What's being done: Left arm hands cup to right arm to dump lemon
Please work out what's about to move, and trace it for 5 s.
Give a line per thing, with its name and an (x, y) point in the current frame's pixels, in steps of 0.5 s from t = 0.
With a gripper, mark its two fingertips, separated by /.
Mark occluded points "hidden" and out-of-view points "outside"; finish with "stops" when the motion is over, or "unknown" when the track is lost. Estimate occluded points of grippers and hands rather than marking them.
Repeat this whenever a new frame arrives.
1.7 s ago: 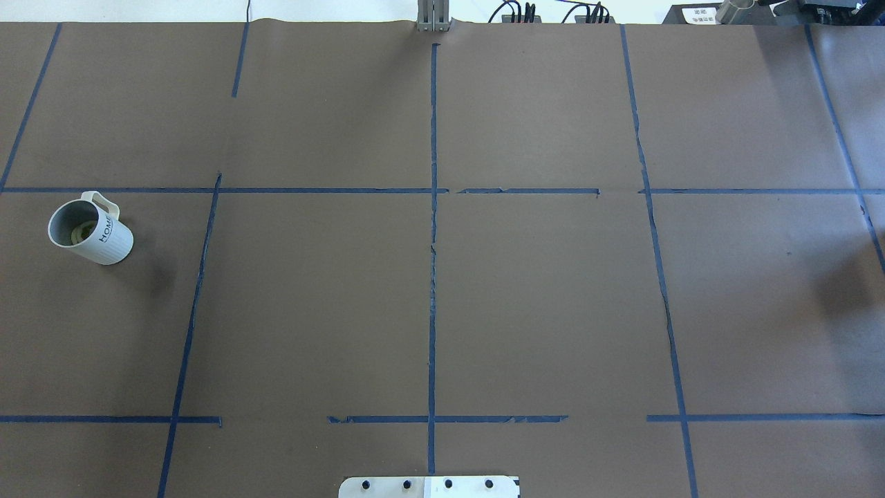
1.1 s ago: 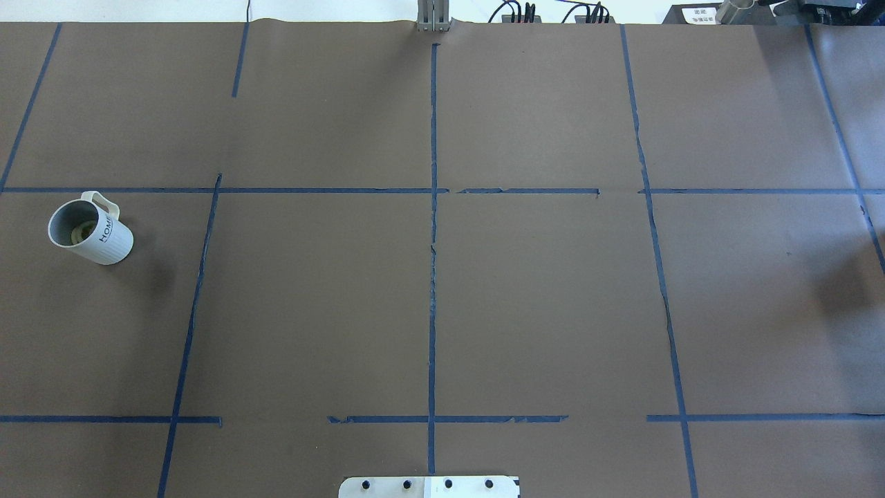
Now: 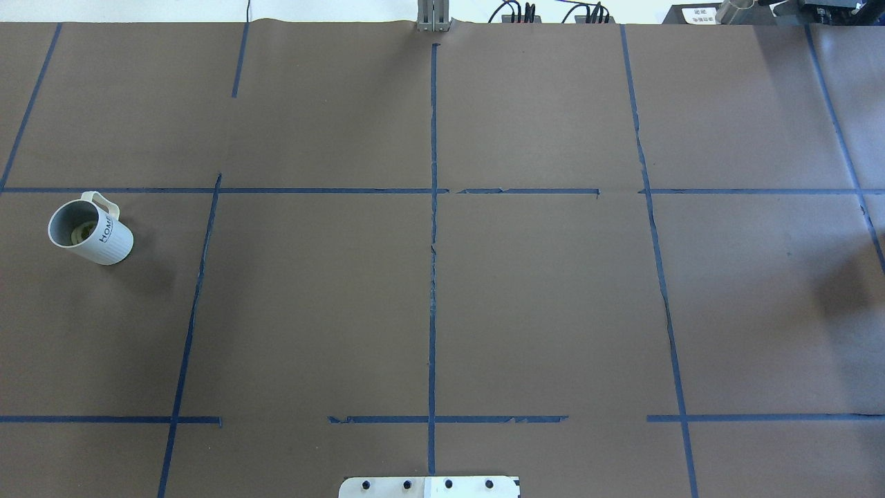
white mug: (91, 230) (91, 230) (91, 230) (94, 227) (98, 222) (107, 215) (152, 187) (197, 159) (239, 135) (273, 121) (319, 105)
lemon slice: (83, 232) (83, 232) (83, 232) (84, 230) (86, 228) (94, 221) (140, 192) (187, 163) hidden hidden hidden
robot's left gripper: outside outside/(9, 212) (14, 226)/(67, 225) (41, 227)/(84, 225) (69, 226)/(74, 226) (75, 212)/(77, 211) (116, 159)/(119, 159) (174, 146)/(177, 146) (208, 133)/(211, 133) (242, 118)/(244, 118) (290, 103)/(293, 103)
robot's right gripper: outside outside outside outside outside outside outside (860, 149)/outside (686, 127)/(732, 105) (538, 140)/(586, 125) (462, 179)/(513, 162)

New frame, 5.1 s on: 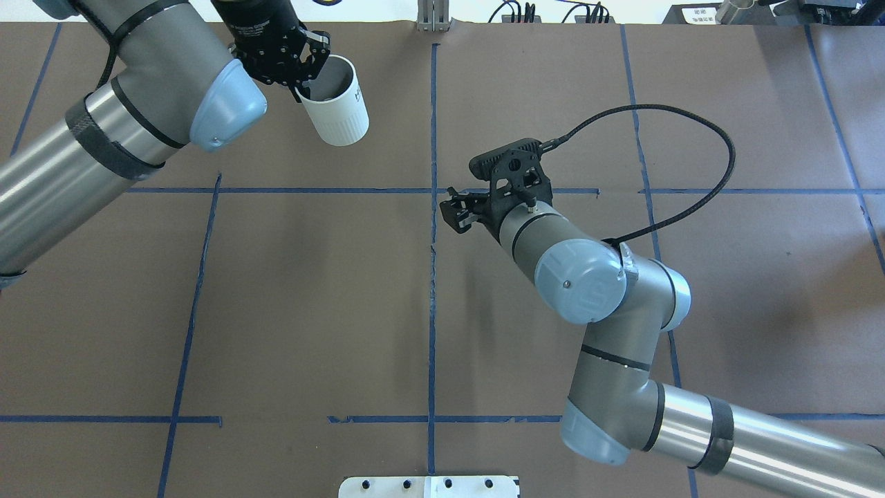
white mug: (333, 101) (388, 111) (405, 127) (414, 141) (420, 152) (426, 161) (433, 169) stops
lemon slice: hidden hidden (405, 131) (409, 139) (416, 150) (423, 162) (430, 173) (434, 176) stops
robot's left gripper: (305, 99)/(308, 99) (360, 107)/(363, 107) (377, 122)/(380, 121) (382, 135)/(385, 134) (389, 147)/(392, 147) (399, 161)/(403, 161) (404, 167)/(407, 167) (410, 173)/(413, 173) (410, 174)/(413, 174) (410, 179)/(415, 179) (381, 174)/(436, 173)
robot's right gripper: (450, 192)/(502, 174) (412, 221)/(467, 202) (400, 225)/(458, 206) (399, 211)/(458, 192) (407, 191)/(466, 173) (409, 188)/(468, 170) stops

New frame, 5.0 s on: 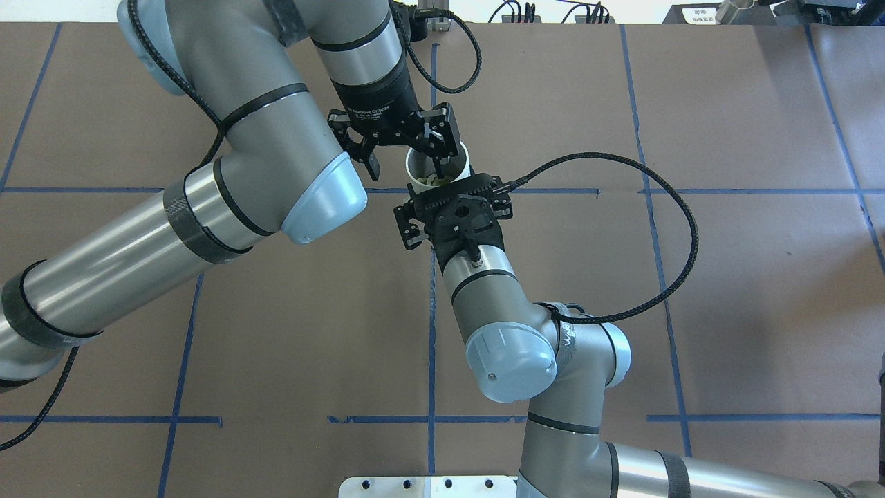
white mug: (438, 173) (443, 172) (455, 172) (543, 174) (651, 192) (762, 212) (849, 219) (879, 192) hidden hidden hidden
lemon slice: (438, 180) (443, 182) (455, 184) (541, 189) hidden hidden hidden hidden hidden hidden hidden
robot's left gripper: (381, 174)/(436, 173) (332, 144)/(399, 139) (222, 130)/(285, 127) (124, 121)/(186, 121) (69, 117)/(132, 121) (67, 119)/(130, 123) (69, 121)/(132, 124) stops
robot's right gripper: (412, 186)/(465, 170) (416, 189)/(468, 173) (430, 190)/(481, 174) (506, 190)/(557, 180) (646, 208)/(697, 203) (756, 235)/(792, 233) (827, 216)/(856, 220) outside outside outside outside

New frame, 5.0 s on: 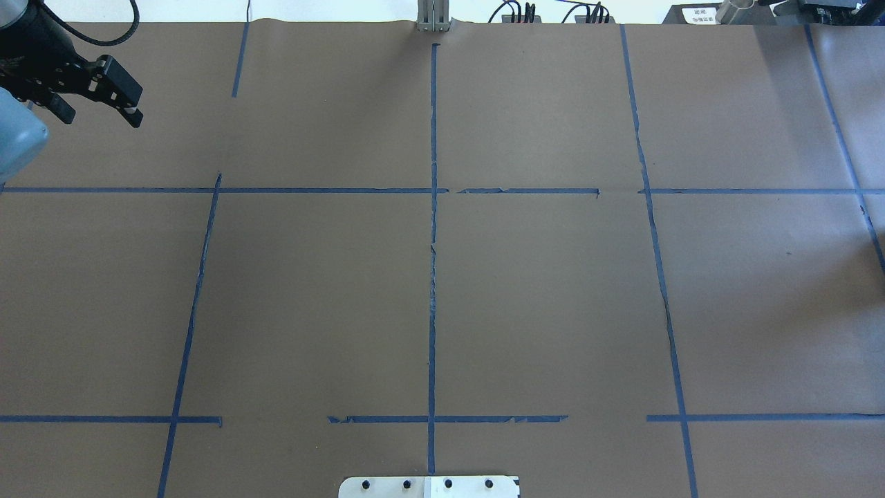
robot's right gripper: outside outside outside outside outside outside outside outside outside outside (838, 124)/(878, 121)

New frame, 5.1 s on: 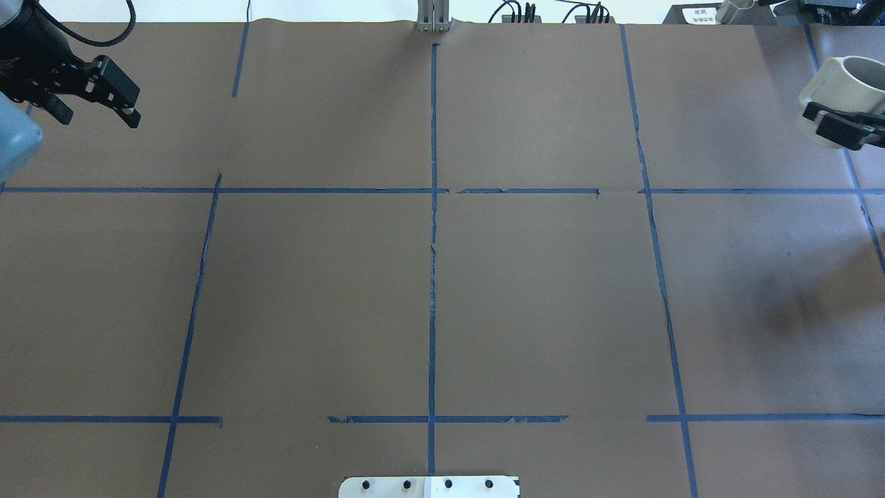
white mug: (843, 100) (744, 73) (647, 79) (537, 97) (478, 112) (428, 127) (378, 142) (373, 144) (369, 148) stops
robot's left gripper: (72, 119)/(135, 123) (77, 119)/(140, 121) (95, 118)/(159, 118) (141, 124)/(204, 121) (193, 124)/(256, 116) (244, 121)/(308, 109) (280, 129)/(344, 115) (302, 138)/(362, 123) (309, 138)/(365, 123) (315, 147)/(369, 133) (321, 154)/(369, 143)
robot's right gripper: (809, 111)/(850, 106) (702, 86)/(746, 80) (612, 93)/(659, 82) (508, 115)/(557, 101) (422, 129)/(473, 119) (380, 154)/(431, 145) (358, 153)/(409, 145) (353, 151)/(404, 145) (348, 155)/(400, 149) stops

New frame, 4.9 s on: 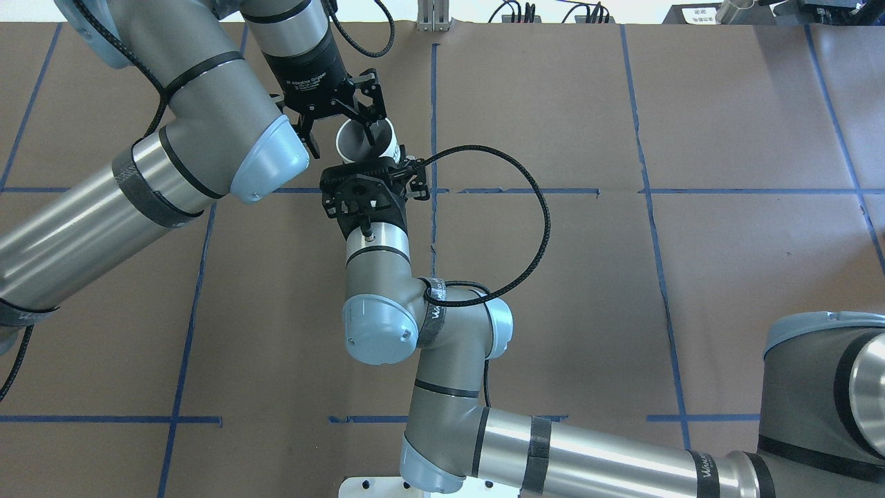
white mug: (368, 149) (368, 149) (368, 149) (369, 149) (371, 149) (373, 152) (375, 154) (374, 150) (314, 122) (198, 116) (131, 156)
robot's left gripper: (320, 153)/(369, 141) (325, 156)/(366, 146) (332, 155)/(358, 149) (336, 155)/(355, 151) (343, 154)/(345, 153) (343, 154)/(346, 153) (345, 153)/(347, 152) (344, 150)/(347, 150) (280, 118)/(283, 118) (158, 105)/(160, 105) (90, 151)/(93, 151)
robot's right gripper: (348, 158)/(399, 149) (348, 158)/(399, 148) (347, 157)/(398, 148) (348, 158)/(398, 148) (349, 159)/(400, 150) (351, 167)/(407, 156) (355, 187)/(410, 175) (361, 206)/(415, 193) (370, 192)/(425, 181) (406, 165)/(457, 154) (480, 135)/(529, 125)

